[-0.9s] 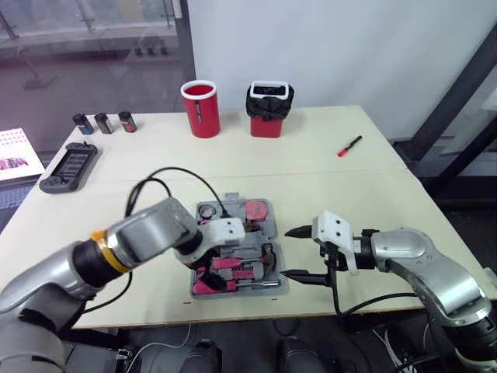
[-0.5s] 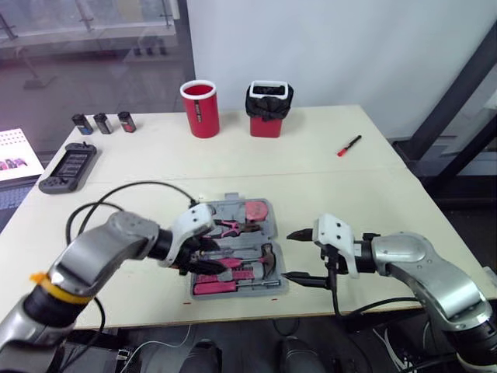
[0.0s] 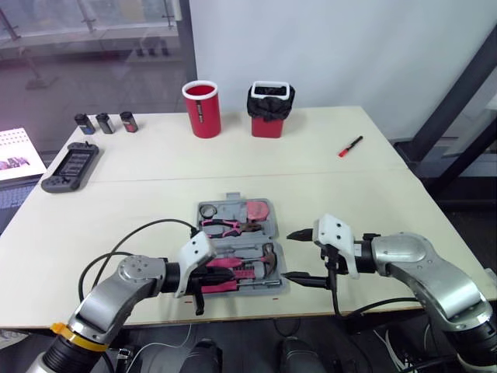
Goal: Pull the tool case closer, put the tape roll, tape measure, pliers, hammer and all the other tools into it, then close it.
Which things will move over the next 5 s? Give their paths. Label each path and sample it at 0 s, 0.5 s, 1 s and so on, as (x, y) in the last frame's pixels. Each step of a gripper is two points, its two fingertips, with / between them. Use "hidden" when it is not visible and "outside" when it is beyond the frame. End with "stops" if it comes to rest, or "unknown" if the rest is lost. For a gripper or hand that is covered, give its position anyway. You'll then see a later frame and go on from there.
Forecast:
grey tool case: (237, 248) (237, 248) (237, 248) (237, 248) (237, 248) (235, 249) (238, 257) (241, 263) stops
left gripper: (235, 276)/(234, 273) (235, 280)/(234, 277) (226, 269)/(224, 267) (166, 232)/(165, 230) (182, 234)/(180, 232) (194, 239)/(193, 237) (204, 248)/(202, 247) (206, 255)/(204, 253) (205, 259)/(203, 257) (206, 260)/(204, 258) (182, 273)/(180, 270)
right gripper: (281, 275)/(286, 238) (283, 274)/(287, 236) (285, 270)/(290, 235) (300, 245)/(312, 223) (286, 249)/(297, 235) (268, 246)/(276, 237) (269, 251)/(276, 244) (273, 257)/(280, 250) (273, 256)/(279, 249) (273, 256)/(280, 249) (291, 246)/(297, 240)

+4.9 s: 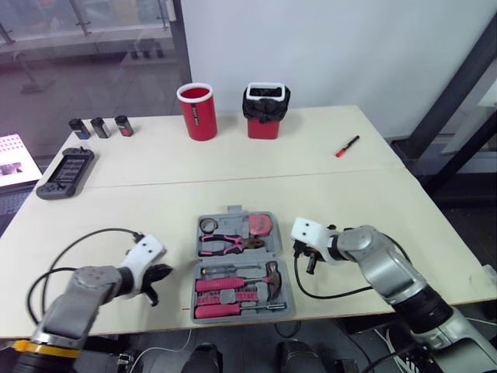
grey tool case: (243, 265) (243, 265) (243, 265) (241, 266) (239, 266) (236, 265) (233, 264) (232, 264) (231, 264) (235, 278) (238, 288)
left gripper: (173, 270)/(172, 267) (217, 286)/(215, 283) (224, 288)/(222, 286) (221, 290)/(220, 287) (219, 291)/(218, 289) (218, 293)/(216, 291) (216, 295)/(214, 292) (201, 289)/(199, 286) (186, 283)/(184, 280) (165, 270)/(163, 268) (148, 260)/(147, 258)
right gripper: (293, 247)/(299, 242) (285, 240)/(291, 235) (274, 236)/(278, 232) (260, 229)/(263, 226) (251, 225)/(254, 222) (250, 225)/(254, 222) (249, 225)/(253, 221) (250, 225)/(254, 221) (250, 225)/(254, 221) (292, 253)/(297, 229) (325, 275)/(332, 235)

